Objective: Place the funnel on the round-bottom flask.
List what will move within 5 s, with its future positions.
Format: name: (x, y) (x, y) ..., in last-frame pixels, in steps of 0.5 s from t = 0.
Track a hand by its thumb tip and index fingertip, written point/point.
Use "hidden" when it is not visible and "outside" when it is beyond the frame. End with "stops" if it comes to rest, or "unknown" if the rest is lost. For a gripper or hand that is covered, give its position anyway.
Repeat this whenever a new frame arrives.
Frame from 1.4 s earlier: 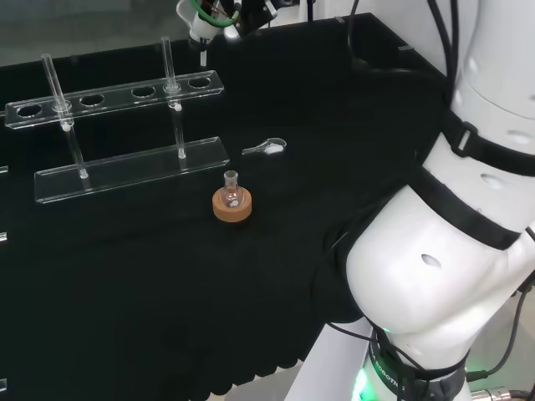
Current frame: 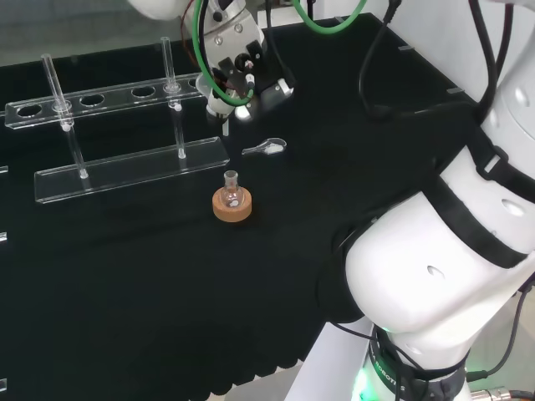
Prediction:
translucent funnel: (215, 99) (218, 112) (221, 126) (224, 140) (225, 141) (224, 142) (222, 143) (223, 146) (221, 150) (223, 155) (225, 159)
robot hand: (217, 120)/(227, 113) (220, 134)/(230, 126) (223, 147)/(232, 139) (227, 160)/(235, 153) (227, 161)/(235, 154) (226, 162)/(235, 155) (224, 163)/(233, 156) (225, 167)/(234, 159) (224, 170)/(233, 162) (225, 174)/(234, 166) (226, 178)/(236, 170)

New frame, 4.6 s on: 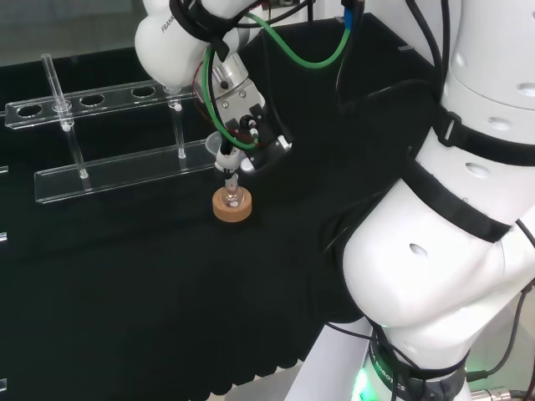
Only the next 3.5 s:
robot hand: (226, 175)/(235, 167) (227, 179)/(236, 170) (224, 180)/(234, 172) (224, 181)/(234, 173) (222, 183)/(232, 175) (223, 184)/(233, 175) (220, 185)/(234, 175) (205, 180)/(239, 174)

